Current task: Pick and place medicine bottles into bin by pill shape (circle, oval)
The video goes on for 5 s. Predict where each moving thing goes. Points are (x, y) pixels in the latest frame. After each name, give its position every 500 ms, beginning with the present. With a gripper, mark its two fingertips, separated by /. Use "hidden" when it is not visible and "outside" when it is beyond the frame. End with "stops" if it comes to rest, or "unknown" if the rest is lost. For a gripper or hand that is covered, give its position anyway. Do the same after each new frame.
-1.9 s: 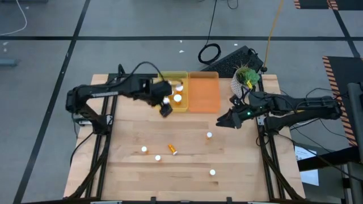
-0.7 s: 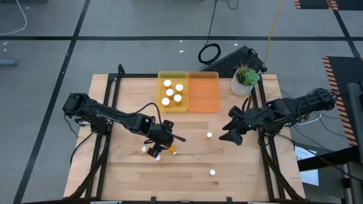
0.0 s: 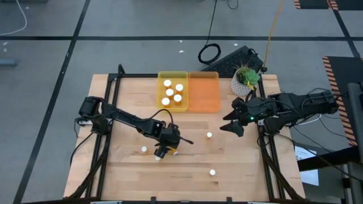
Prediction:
small amber pill bottle with white cap: (172, 150) (174, 150) (174, 149) (175, 148) (183, 137) (188, 122) stops
robot's left gripper: (175, 141)/(170, 149) (175, 141)/(171, 148) (175, 144)/(170, 149) (174, 146)/(171, 149) (179, 136)/(178, 140) (187, 123)/(187, 127) (186, 127)/(185, 132) (186, 122)/(186, 127) stops
robot's right gripper: (220, 128)/(223, 119) (219, 126)/(223, 118) (218, 122)/(222, 115) (218, 122)/(222, 115) (209, 120)/(212, 113) (198, 121)/(200, 107) (189, 130)/(189, 116) (189, 128)/(192, 117) (188, 124)/(193, 114) (187, 121)/(191, 114) (188, 119)/(191, 115)

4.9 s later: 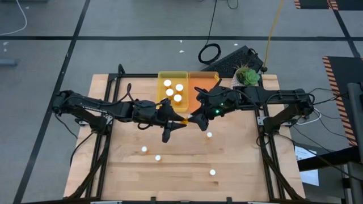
small amber pill bottle with white cap: (187, 120) (187, 120) (186, 120) (186, 120) (191, 107) (198, 86) hidden hidden hidden hidden hidden
robot's left gripper: (186, 121)/(187, 125) (186, 121)/(187, 125) (186, 121)/(187, 125) (186, 121)/(187, 125) (181, 112)/(183, 123) (169, 111)/(174, 120) (165, 113)/(170, 120) stops
robot's right gripper: (188, 119)/(191, 115) (188, 119)/(191, 115) (187, 120)/(189, 117) (187, 120)/(189, 117) (188, 115)/(190, 113) (197, 86)/(199, 84) (209, 73)/(211, 71) (209, 74)/(211, 71) (208, 77)/(210, 74) (210, 83)/(212, 81) (210, 83)/(213, 80)

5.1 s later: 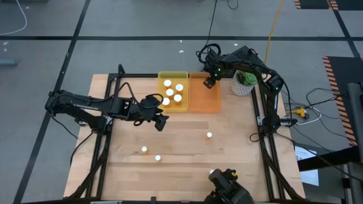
robot's left gripper: (163, 111)/(169, 117) (163, 109)/(169, 115) (155, 125)/(159, 132) (146, 141)/(148, 152) (140, 144)/(138, 156) (144, 142)/(143, 153) (147, 144)/(145, 154) (147, 145)/(145, 154) stops
robot's right gripper: (209, 84)/(213, 80) (209, 80)/(215, 74) (208, 79)/(214, 73) (205, 96)/(210, 88) (202, 113)/(207, 104) (202, 114)/(207, 105) (202, 112)/(207, 102) stops

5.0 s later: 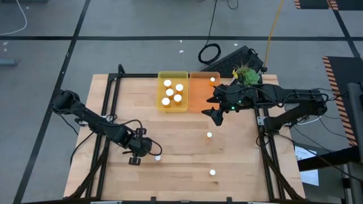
robot's left gripper: (146, 147)/(145, 153) (148, 147)/(147, 151) (150, 141)/(150, 149) (152, 139)/(156, 143) (152, 138)/(158, 140) (154, 142)/(159, 144) (150, 139)/(155, 141) (154, 141)/(152, 148) (152, 141)/(145, 144) (154, 147)/(147, 148) (158, 147)/(151, 149)

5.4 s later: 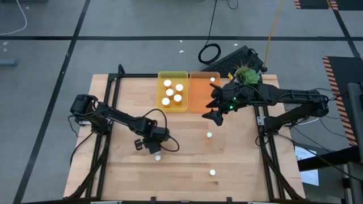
small amber pill bottle with white cap: hidden hidden hidden (175, 142) (186, 121) (190, 105) (190, 101) (190, 104) (190, 109) stops
robot's left gripper: (158, 145)/(153, 146) (159, 144)/(155, 146) (163, 144)/(160, 147) (172, 139)/(170, 143) (185, 122)/(185, 126) (191, 104)/(192, 109) (191, 103)/(192, 107) (191, 105)/(192, 109) (190, 108)/(191, 113) stops
robot's right gripper: (202, 116)/(206, 107) (202, 116)/(206, 107) (202, 116)/(206, 107) (202, 115)/(206, 107) (208, 105)/(211, 96) (201, 104)/(203, 94) (195, 105)/(196, 96) (199, 104)/(201, 93) (191, 112)/(194, 101) (189, 115)/(191, 105) (189, 114)/(190, 106)

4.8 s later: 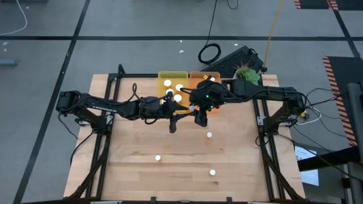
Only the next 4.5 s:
small amber pill bottle with white cap: (190, 110) (190, 110) (190, 110) (190, 110) (190, 110) (190, 110) (190, 108) (192, 102) (198, 84) (200, 75)
robot's left gripper: (189, 109)/(190, 114) (189, 110)/(190, 114) (189, 110)/(190, 114) (189, 110)/(190, 114) (189, 110)/(190, 114) (189, 110)/(190, 114) (189, 108)/(190, 113) (185, 100)/(189, 111) (184, 109)/(188, 120) (183, 111)/(188, 121)
robot's right gripper: (189, 114)/(190, 106) (189, 113)/(190, 107) (189, 113)/(190, 107) (189, 113)/(190, 107) (189, 112)/(190, 107) (189, 112)/(190, 107) (189, 110)/(190, 105) (191, 106)/(192, 101) (198, 85)/(200, 81) (199, 75)/(200, 71)

